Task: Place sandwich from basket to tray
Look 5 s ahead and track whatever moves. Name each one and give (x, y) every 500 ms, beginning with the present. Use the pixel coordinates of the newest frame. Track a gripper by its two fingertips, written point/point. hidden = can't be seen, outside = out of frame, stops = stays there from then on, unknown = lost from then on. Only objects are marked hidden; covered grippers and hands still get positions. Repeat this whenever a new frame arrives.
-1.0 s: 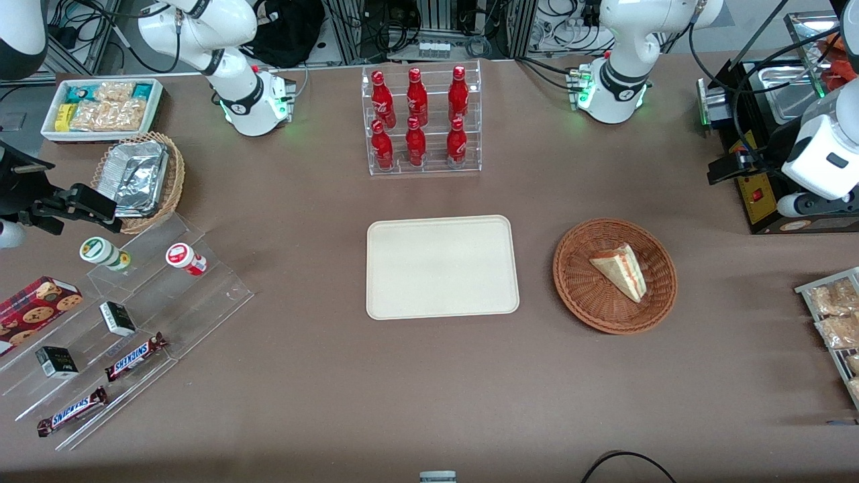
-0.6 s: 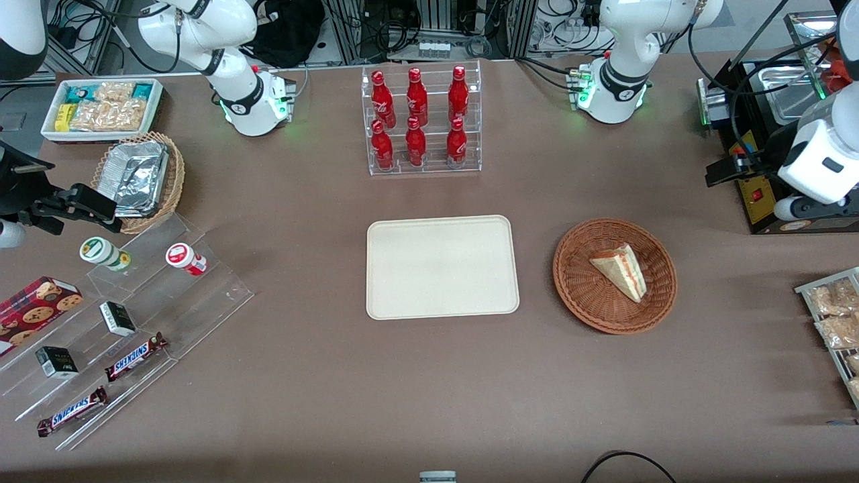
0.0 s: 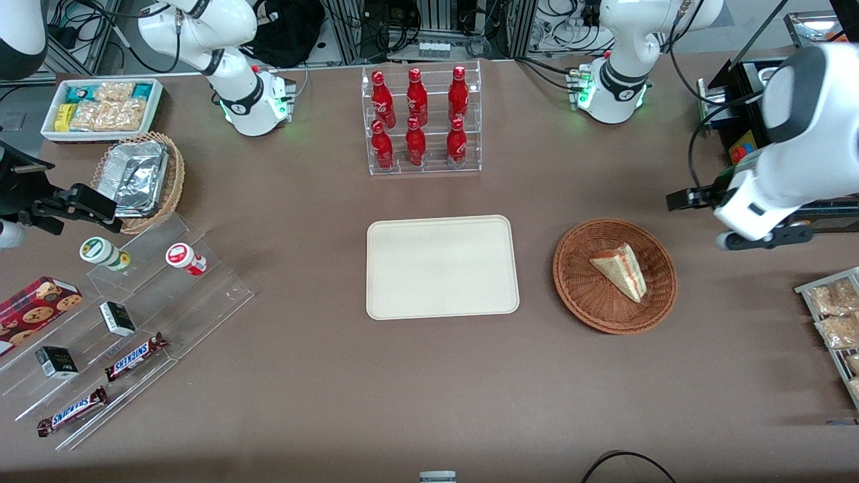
triangular sandwich: (621, 270) (621, 270) (621, 270) (621, 270) (621, 270) (621, 270) (620, 269) (605, 260) (540, 258) (486, 264) (462, 265)
gripper: (674, 205)/(721, 199) (636, 226)/(678, 223) (626, 245)/(662, 234) (613, 262)/(643, 242) (611, 270)/(635, 246) (611, 271)/(633, 246) (615, 267)/(624, 255) (605, 249)/(610, 245) (533, 238)/(539, 235) (481, 248)/(487, 247) (450, 248)/(456, 246)

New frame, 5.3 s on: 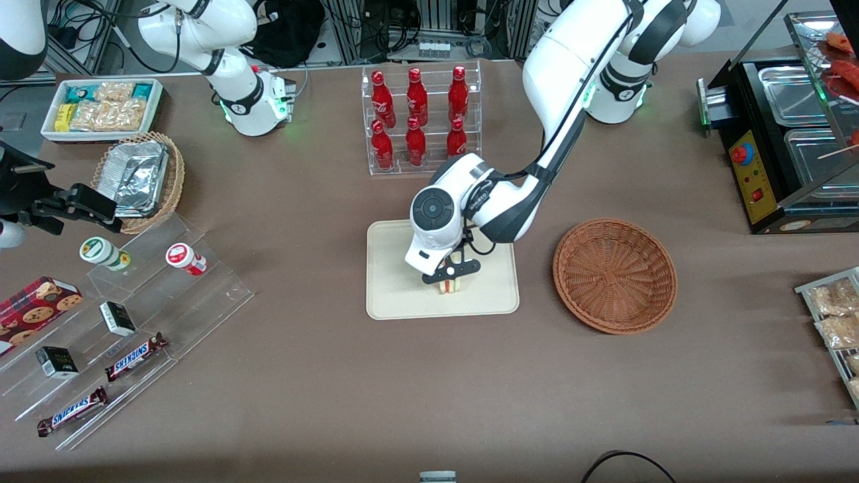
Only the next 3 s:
gripper: (444, 251)/(450, 249) (434, 249)/(441, 247) (420, 254)/(447, 246) (448, 244)/(487, 230) (516, 256)/(557, 241) (602, 242)/(647, 229) (650, 208)/(698, 200)

